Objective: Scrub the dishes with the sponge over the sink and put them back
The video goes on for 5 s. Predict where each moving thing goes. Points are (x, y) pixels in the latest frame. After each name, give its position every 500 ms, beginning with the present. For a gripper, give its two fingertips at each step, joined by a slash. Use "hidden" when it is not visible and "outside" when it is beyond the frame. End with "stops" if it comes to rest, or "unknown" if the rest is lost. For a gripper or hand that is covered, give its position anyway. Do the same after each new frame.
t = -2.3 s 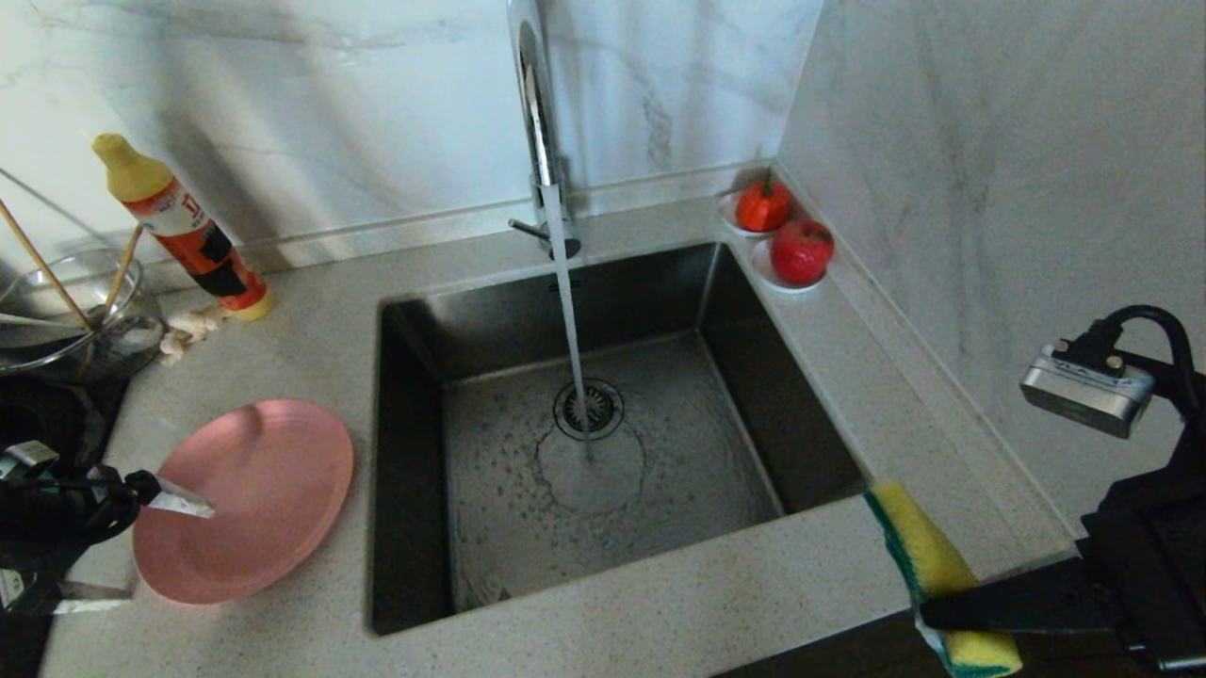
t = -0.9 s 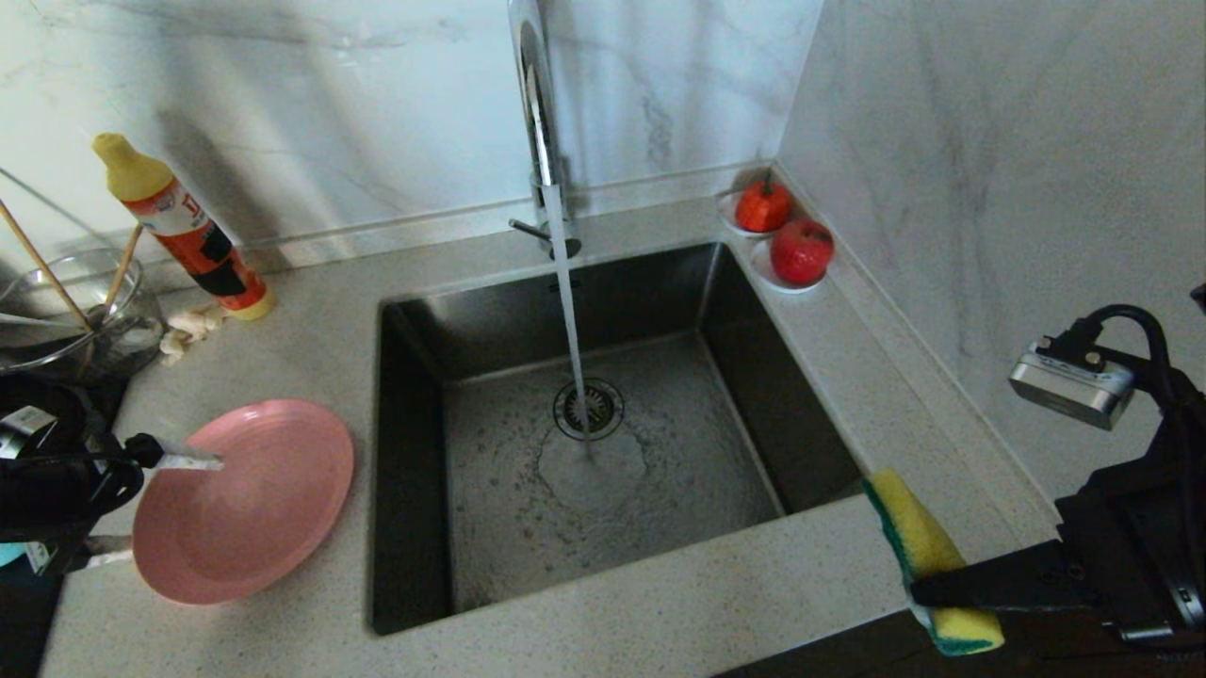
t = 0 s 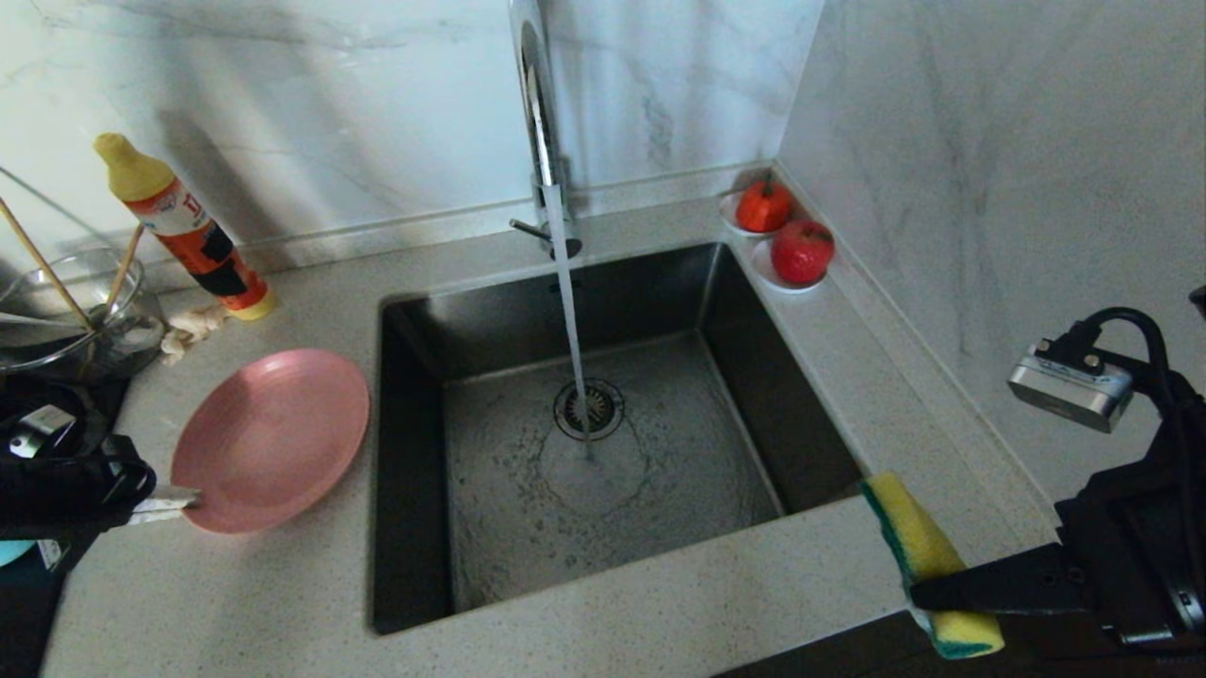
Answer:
pink plate: (269, 441) (281, 429) (337, 399) (421, 387) (484, 378) (527, 374) (553, 394) (534, 403) (454, 392) (405, 317) (352, 213)
yellow and green sponge: (933, 569) (936, 568) (941, 562) (952, 552) (953, 552) (952, 554) (952, 557) (948, 576) (927, 625) (927, 645) (931, 657)
robot's left gripper: (192, 495)/(193, 494) (193, 474)/(193, 473) (238, 431)/(239, 430) (336, 414)/(337, 413) (407, 400)/(408, 399) (454, 389)/(455, 389) (486, 404)/(487, 403) (458, 403)/(459, 403) (365, 363)/(366, 363) (309, 283)/(311, 284) (226, 181)/(228, 182)
robot's right gripper: (923, 564)/(924, 564) (923, 564)/(924, 564) (926, 568)/(927, 568) (943, 545)/(945, 545) (944, 545)/(945, 545) (942, 550)/(943, 551) (940, 553)/(941, 553) (938, 572)/(939, 573) (932, 633)/(932, 633) (932, 653)/(933, 653) (937, 671)/(937, 670)

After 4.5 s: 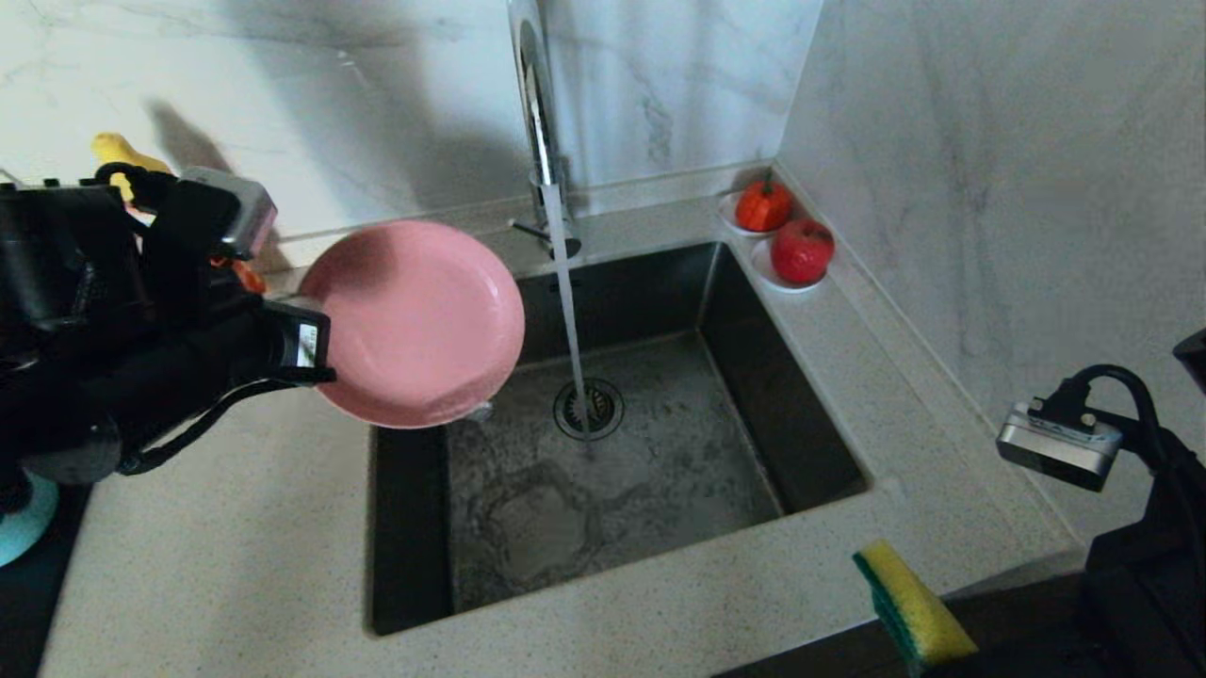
pink plate: (409, 324) (356, 220) (326, 224) (343, 318) (335, 341) (406, 360) (465, 386) (486, 368) (484, 361) (466, 372) (444, 384)
yellow and green sponge: (927, 644) (931, 656) (920, 674) (915, 674) (904, 674) (827, 645) (704, 614) (545, 624) (464, 621) (449, 602) (439, 580)
robot's left gripper: (313, 291)/(315, 291) (231, 185)/(233, 186) (181, 189)/(184, 190) (180, 267)/(182, 268) (165, 287)/(167, 288) (233, 266)/(235, 267) (321, 299)/(323, 301) (350, 281)/(351, 283) (361, 296)/(363, 297) (349, 304)/(351, 305) (311, 303)/(313, 304)
robot's right gripper: (932, 653)/(933, 652) (937, 669)/(937, 669) outside outside outside outside outside outside outside (421, 653)/(425, 651) (416, 605)/(420, 604)

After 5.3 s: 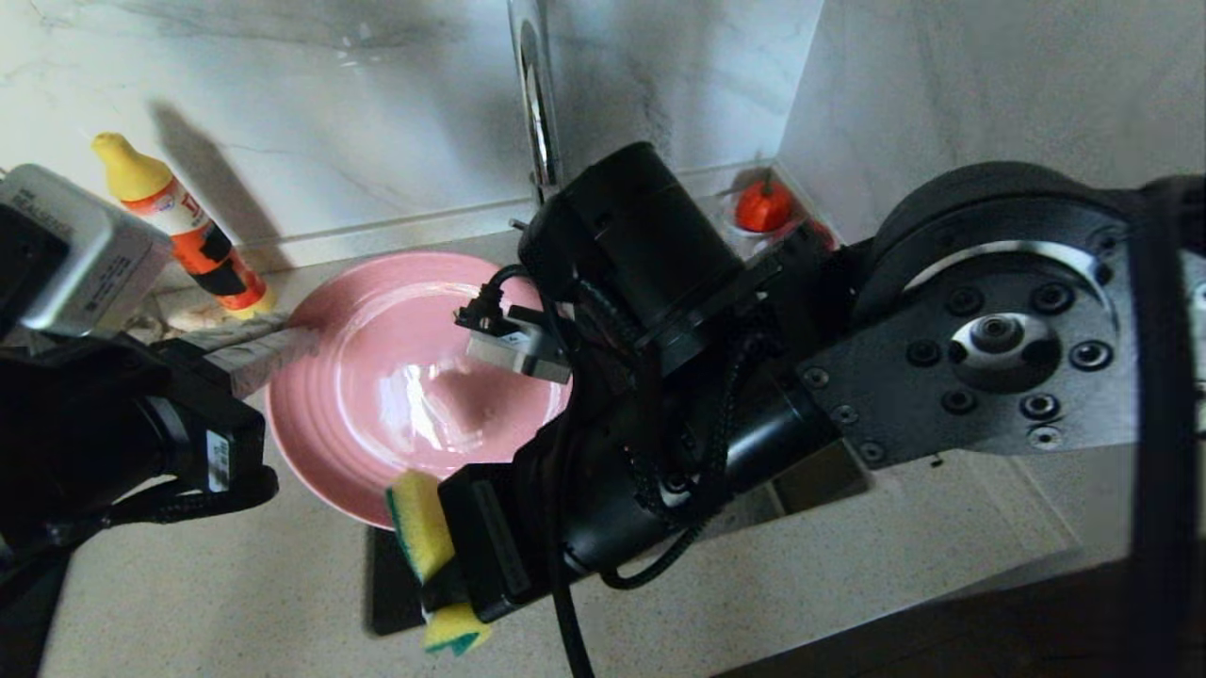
pink plate: (426, 394) (434, 427) (433, 437) (434, 429) (435, 431) (433, 426) (430, 424) (427, 426) (439, 446) (460, 478) (469, 491)
yellow and green sponge: (435, 563) (424, 569) (443, 548) (443, 540) (424, 562) (430, 557) (465, 523) (509, 474) (535, 433) (508, 448) (457, 503)
robot's left gripper: (315, 317)/(317, 318) (334, 346)/(336, 347) (328, 358)/(330, 359) (329, 353)/(331, 354) (331, 354)/(333, 355) (328, 353)/(330, 354) (325, 351)/(327, 352) (321, 355)/(323, 356) (332, 376)/(333, 377) (363, 408)/(365, 409) (371, 408)/(373, 409)
robot's right gripper: (413, 582)/(417, 581) (402, 584)/(406, 583) (422, 563)/(425, 561) (422, 551)/(426, 550) (400, 573)/(403, 571) (401, 575)/(405, 574) (449, 523)/(452, 522) (486, 475)/(489, 474) (501, 435)/(504, 434) (480, 436)/(483, 436) (414, 515)/(417, 514)

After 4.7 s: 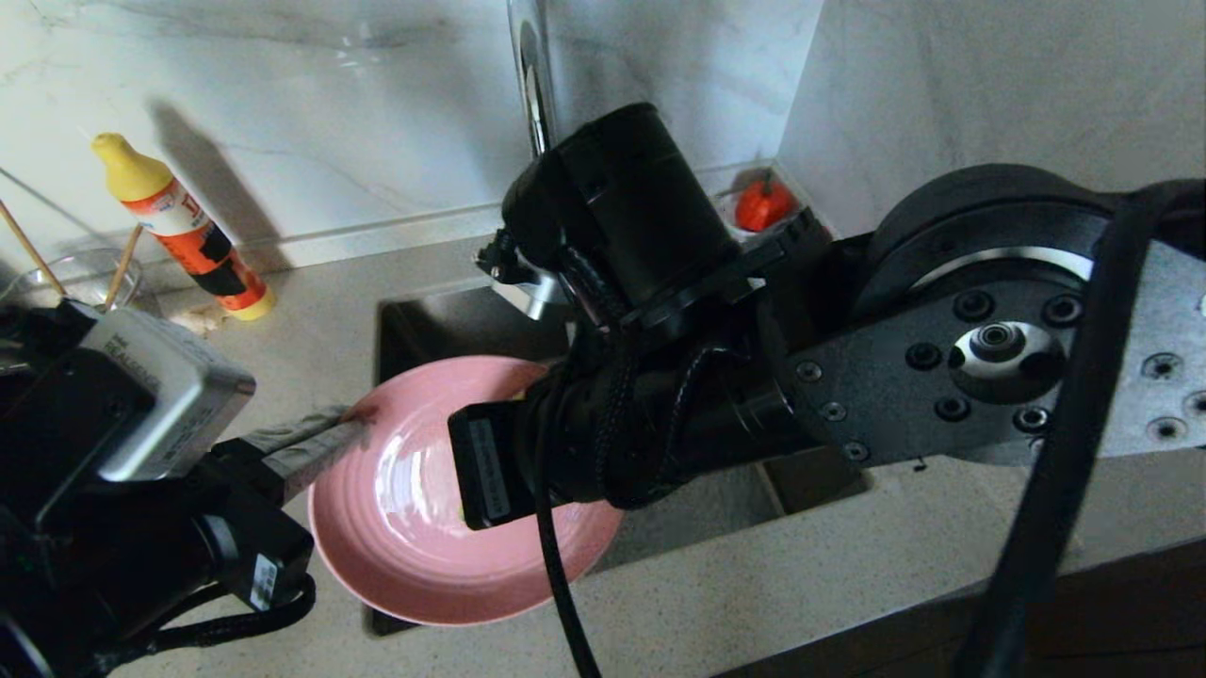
pink plate: (467, 490) (469, 491) (463, 462) (462, 452) (468, 456) (494, 494) (519, 532) (538, 491) (556, 439) (570, 381) (578, 377)
yellow and green sponge: (494, 460) (439, 525) (452, 557) (510, 510) (570, 451) (618, 392) (665, 334) (765, 316) (874, 305) (898, 362) (912, 394)
robot's left gripper: (368, 409)/(369, 411) (370, 403)/(372, 405) (362, 375)/(364, 376) (357, 374)/(358, 375) (356, 372)/(358, 373) (372, 401)/(373, 403) (415, 459)/(417, 459) (447, 463)/(448, 463) (472, 428)/(473, 428) (500, 379)/(501, 379) (512, 374)/(513, 373)
robot's right gripper: (459, 457)/(462, 456) (402, 548)/(406, 547) (423, 588)/(426, 586) (487, 507)/(490, 506) (542, 462)/(544, 462) (574, 425)/(576, 425) (641, 340)/(643, 340) (800, 273)/(802, 274) (868, 302)/(870, 303) (892, 368)/(894, 369) (908, 405)/(909, 405)

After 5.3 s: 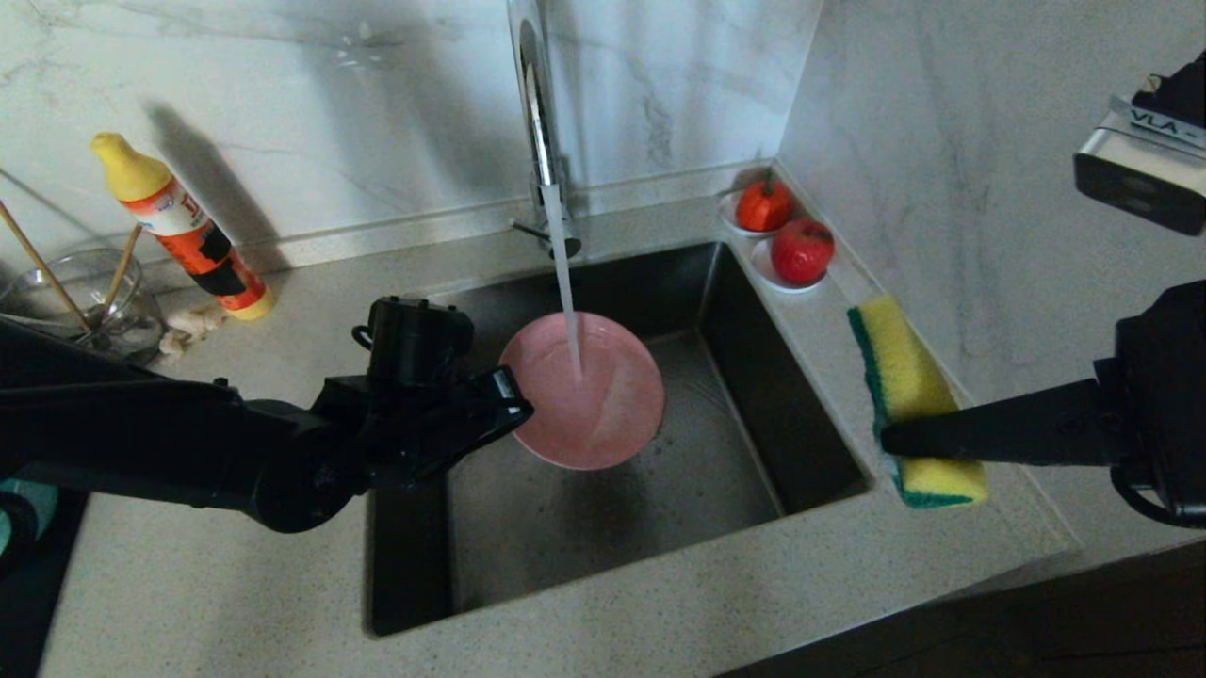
pink plate: (580, 390) (555, 383) (530, 377) (461, 357) (399, 309) (378, 262) (366, 231) (364, 260) (348, 342) (282, 424) (220, 464)
yellow and green sponge: (916, 405) (910, 419) (904, 433) (880, 448) (885, 448) (886, 447) (885, 451) (885, 462) (900, 478) (920, 491) (922, 499)
robot's left gripper: (511, 390)/(512, 389) (513, 417)/(514, 416) (454, 368)/(455, 367) (376, 323)/(377, 323) (307, 276)/(309, 276) (250, 202)/(252, 202) (254, 199)/(256, 199) (245, 209)/(247, 210) (264, 311)/(266, 311) (150, 423)/(152, 422) (72, 472)/(74, 471)
robot's right gripper: (909, 406)/(910, 407) (909, 414)/(910, 415) (895, 437)/(896, 438) (871, 450)/(872, 450) (874, 450)/(875, 450) (875, 450)/(877, 450) (875, 450)/(876, 450) (873, 459)/(875, 459) (884, 484)/(886, 484) (911, 489)/(913, 489) (913, 508)/(914, 508)

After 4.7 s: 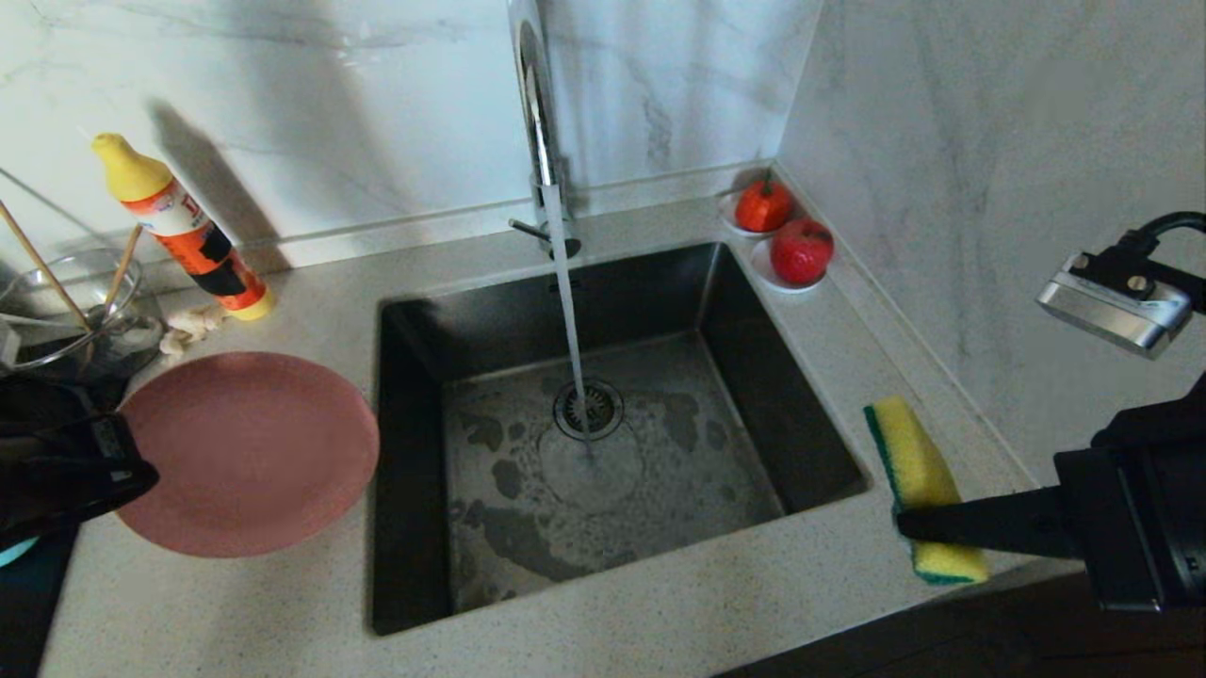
pink plate: (241, 454) (202, 473) (216, 473) (218, 470) (212, 465) stops
robot's left gripper: (107, 452)/(109, 451) (56, 494)/(58, 493) (101, 529)/(103, 528) (104, 511)/(105, 510) (80, 520)/(111, 496) (31, 516)/(119, 449) (180, 464)/(211, 438) (362, 440)/(363, 439) (446, 384)/(447, 383) (501, 369)/(502, 368) (507, 317)/(508, 316)
robot's right gripper: (913, 494)/(915, 493) (911, 506)/(912, 506) (914, 504)/(916, 503) (918, 506)/(920, 506) (918, 507)/(920, 507) (929, 514)/(930, 514) (925, 517)/(926, 517) (910, 497)/(912, 497) (906, 499)/(907, 499) (886, 492)/(888, 492) (890, 501)/(892, 501)

